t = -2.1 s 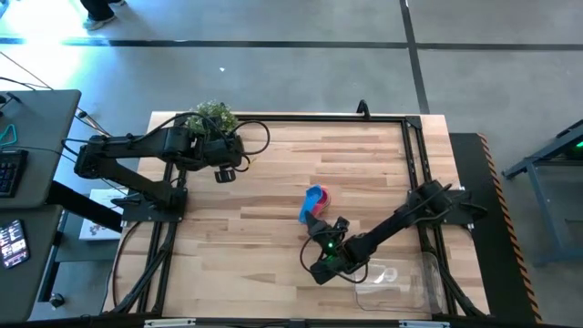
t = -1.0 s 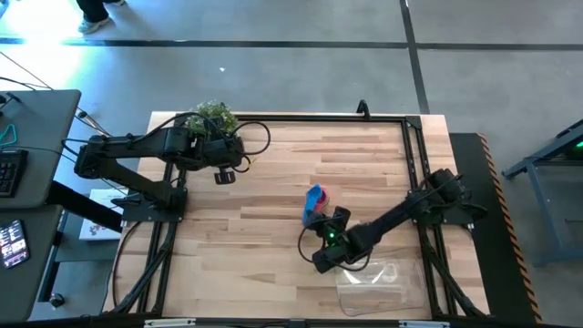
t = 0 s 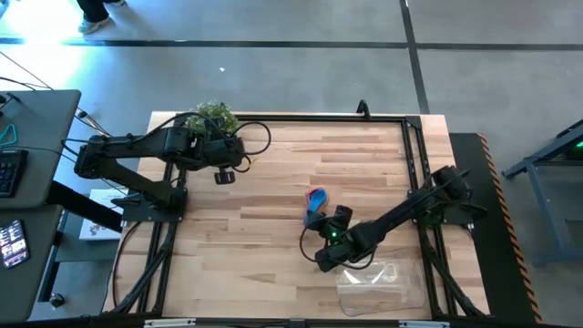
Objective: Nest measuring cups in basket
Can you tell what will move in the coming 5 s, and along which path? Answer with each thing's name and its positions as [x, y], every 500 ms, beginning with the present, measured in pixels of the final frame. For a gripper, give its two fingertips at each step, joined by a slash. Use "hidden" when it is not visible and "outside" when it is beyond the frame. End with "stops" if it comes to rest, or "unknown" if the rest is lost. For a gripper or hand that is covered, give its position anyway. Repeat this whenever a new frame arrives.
robot's left gripper: [234, 141]/[236, 149] [234, 141]/[236, 149] [235, 141]/[237, 149] [233, 150]/[235, 158] [222, 163]/[224, 170] [208, 163]/[210, 170] [208, 160]/[208, 166] [222, 167]/[223, 173] [229, 175]/[230, 180] stops
robot's right gripper: [308, 211]/[311, 212] [309, 216]/[313, 218] [328, 202]/[333, 204] [331, 198]/[337, 199] [328, 185]/[334, 186] [316, 182]/[322, 184] [314, 178]/[319, 180] [313, 178]/[318, 180] [313, 178]/[318, 180] [313, 181]/[318, 182] [311, 187]/[316, 184]

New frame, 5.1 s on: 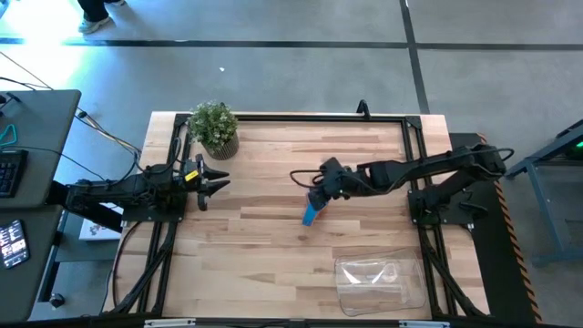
robot's right gripper: [310, 188]/[315, 185] [301, 193]/[303, 187] [293, 172]/[293, 165] [299, 159]/[298, 151] [305, 179]/[301, 173] [310, 200]/[305, 194] [321, 214]/[308, 203] [318, 218]/[304, 208] [319, 218]/[305, 208] [318, 217]/[306, 207] [315, 215]/[309, 209]

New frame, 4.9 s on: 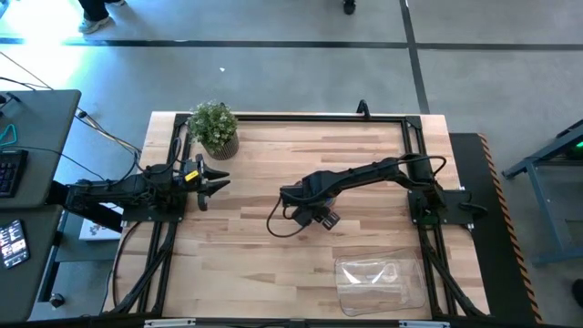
blue measuring cup: hidden hidden [322, 203] [324, 202] [329, 203] [339, 206] hidden hidden hidden hidden hidden
pink measuring cup: hidden hidden [324, 202] [326, 202] [331, 203] [341, 206] hidden hidden hidden hidden hidden
orange measuring cup: [320, 203] [323, 203] [325, 203] [327, 203] [332, 204] [342, 207] hidden hidden hidden hidden hidden
robot's right gripper: [315, 215]/[309, 209] [315, 215]/[310, 209] [317, 215]/[312, 209] [318, 215]/[313, 208] [318, 215]/[315, 208] [326, 216]/[325, 207] [346, 214]/[347, 205] [364, 244]/[367, 234] [373, 271]/[374, 260] [363, 282]/[362, 271] [363, 284]/[361, 274]

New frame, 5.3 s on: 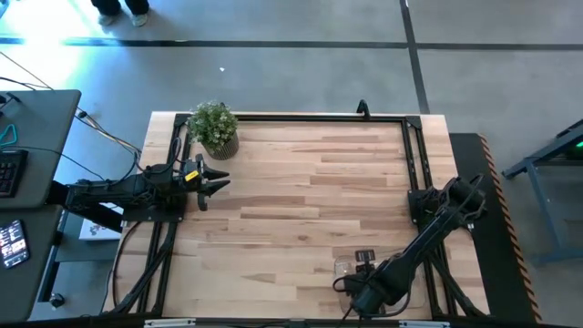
robot's right gripper: [361, 288]/[360, 278] [360, 290]/[359, 279] [359, 293]/[357, 279] [356, 297]/[354, 277] [335, 251]/[340, 229] [323, 232]/[323, 212] [359, 205]/[358, 186] [374, 201]/[373, 182] [370, 208]/[368, 191] stops

